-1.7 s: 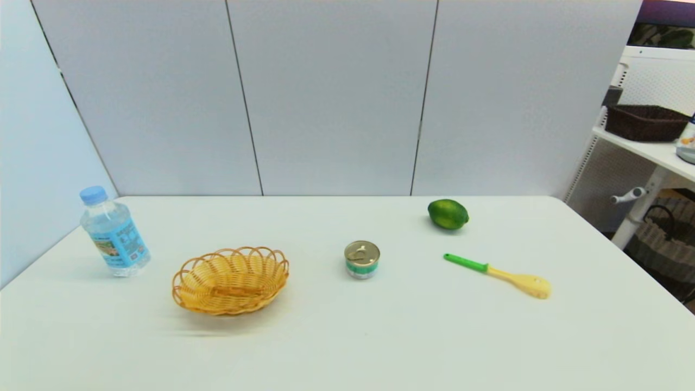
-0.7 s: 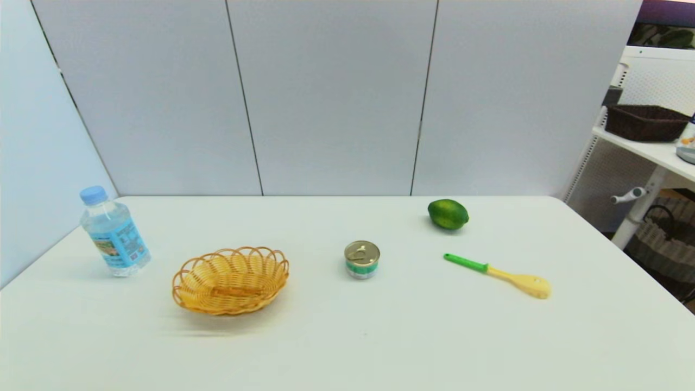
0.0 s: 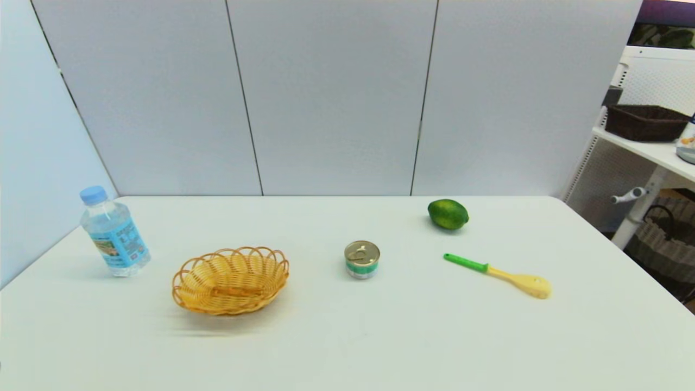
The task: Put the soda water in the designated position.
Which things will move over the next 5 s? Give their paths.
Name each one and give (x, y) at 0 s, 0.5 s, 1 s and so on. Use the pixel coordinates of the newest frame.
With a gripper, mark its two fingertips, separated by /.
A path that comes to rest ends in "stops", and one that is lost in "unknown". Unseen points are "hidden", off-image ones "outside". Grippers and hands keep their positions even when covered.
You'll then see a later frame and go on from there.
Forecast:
robot's left gripper: outside outside outside/(43, 114) (40, 187)/(97, 187) (75, 215)/(125, 218) (93, 213)/(137, 217) (101, 205)/(142, 205) (122, 207)/(160, 208) (125, 202)/(163, 204) stops

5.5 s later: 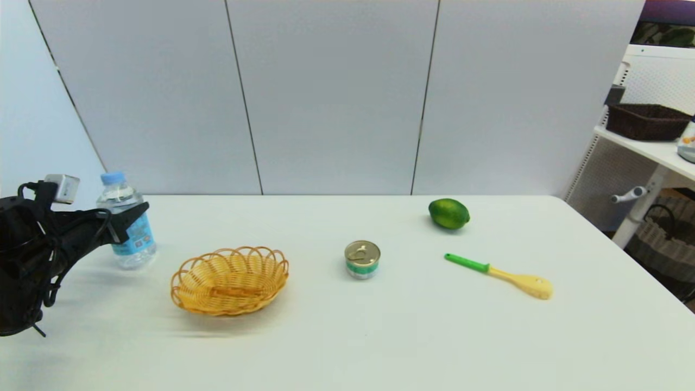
clear water bottle with blue cap and label: (126, 224) (107, 191) (97, 188) (109, 226) (101, 252) (111, 265) (116, 266) (123, 259) (131, 254) stops
robot's left gripper: (132, 202)/(151, 202) (112, 163)/(130, 162) (125, 159)/(127, 165) (138, 196)/(143, 210) (126, 223)/(135, 236) (134, 235)/(143, 248) (138, 235)/(147, 247) (142, 225)/(151, 236) (153, 223)/(161, 235) (154, 224)/(163, 237) (148, 220)/(163, 240)

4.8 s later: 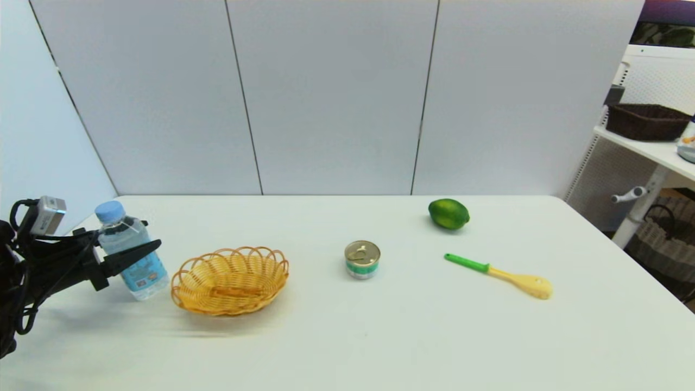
robot's left gripper: (151, 222)/(164, 240) (132, 208)/(150, 229) (49, 117)/(64, 119) outside/(38, 100) outside/(56, 239) outside/(60, 372) outside outside stops

